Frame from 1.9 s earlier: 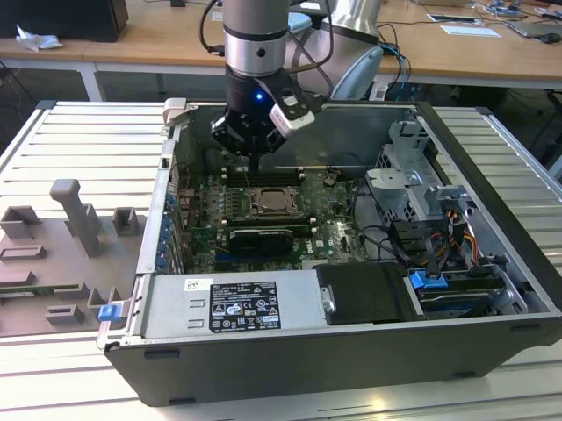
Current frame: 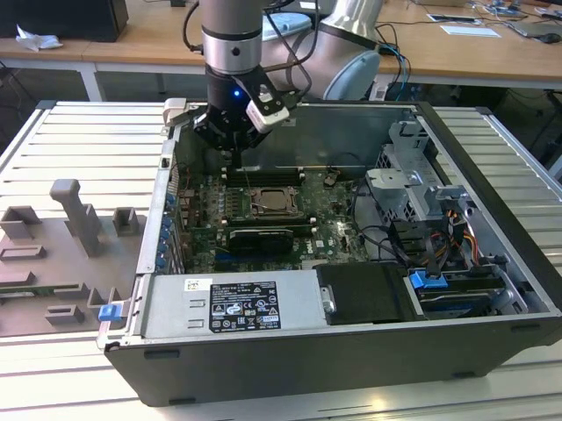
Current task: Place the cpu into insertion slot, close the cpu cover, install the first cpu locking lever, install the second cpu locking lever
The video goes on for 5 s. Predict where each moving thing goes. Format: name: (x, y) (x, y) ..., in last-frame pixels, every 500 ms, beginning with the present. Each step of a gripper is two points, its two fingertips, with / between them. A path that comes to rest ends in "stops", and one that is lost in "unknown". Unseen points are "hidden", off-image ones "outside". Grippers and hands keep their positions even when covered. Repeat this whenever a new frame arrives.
first metal CPU locking lever: (247, 179) (255, 179) (262, 180) (269, 180) (269, 181) (269, 183) stops
gripper: (238, 169)/(237, 169) (262, 169)/(262, 170) (270, 172)/(270, 172) (270, 174)/(270, 174) (270, 175)/(270, 175) (274, 177)/(273, 177) (278, 180)/(278, 180) (280, 185)/(280, 185) stops

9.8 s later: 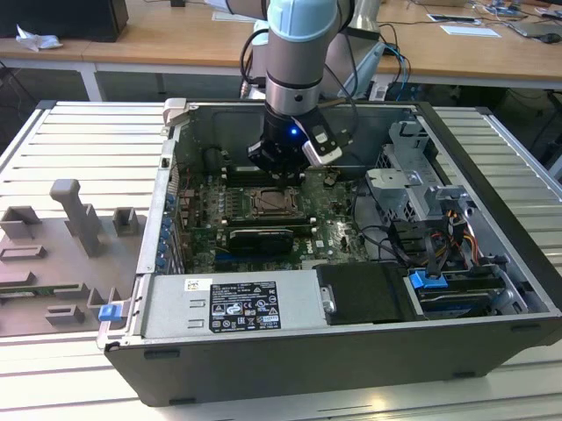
gripper: (282, 189)/(281, 189) (282, 188)/(282, 188) (283, 183)/(282, 183) (283, 175)/(283, 175) (284, 178)/(284, 178) (286, 188)/(285, 188) (286, 194)/(286, 194) (286, 199)/(286, 199) (284, 204)/(284, 204) (277, 205)/(277, 205) (267, 208)/(267, 208)

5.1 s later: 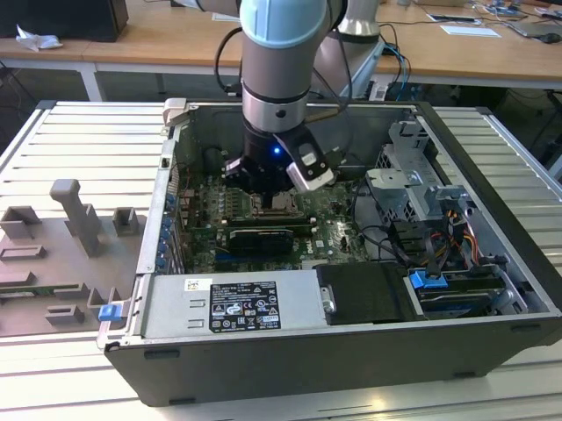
gripper: (266, 208)/(266, 208) (261, 210)/(260, 210) (258, 212)/(258, 212) (257, 216)/(257, 216) (254, 219)/(253, 219) (253, 217)/(253, 217) (251, 216)/(251, 216) (250, 216)/(250, 216) (250, 216)/(249, 216) (250, 201)/(249, 201) (252, 191)/(252, 191)

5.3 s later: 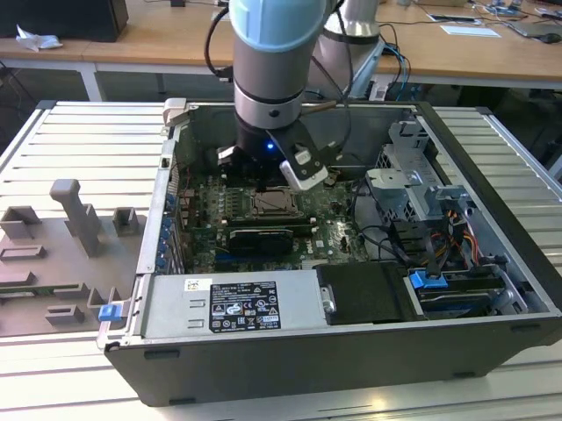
gripper: (264, 191)/(264, 191) (273, 198)/(273, 198) (273, 206)/(272, 206) (264, 208)/(264, 209) (260, 213)/(260, 213) (258, 217)/(258, 217) (254, 219)/(253, 219) stops

